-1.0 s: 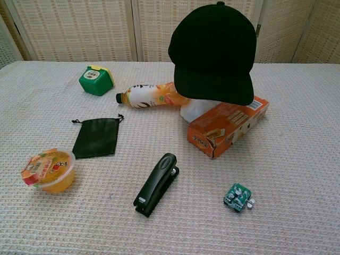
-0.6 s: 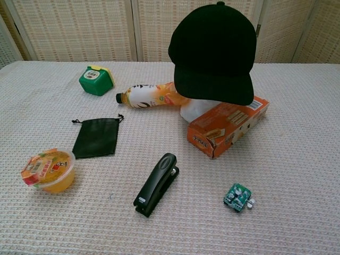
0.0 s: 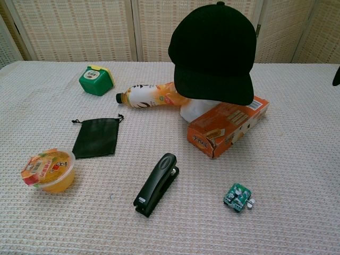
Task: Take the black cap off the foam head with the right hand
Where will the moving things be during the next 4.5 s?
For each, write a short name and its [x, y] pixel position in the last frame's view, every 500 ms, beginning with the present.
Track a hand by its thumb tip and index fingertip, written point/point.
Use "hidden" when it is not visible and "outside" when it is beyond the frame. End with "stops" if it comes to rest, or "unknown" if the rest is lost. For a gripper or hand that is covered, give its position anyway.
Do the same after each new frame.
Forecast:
black baseball cap: [212, 54] [212, 54] [212, 53] [212, 43] [225, 23] [249, 19] [281, 38] [291, 80] [288, 90] [287, 91]
right robot hand: [339, 127]/[334, 85] [267, 116]/[257, 74] [237, 107]/[227, 71] [241, 75]/[232, 58] [258, 32]/[250, 15] [266, 5]/[259, 0] outside [321, 99]/[317, 76] [320, 109]/[316, 66] outside

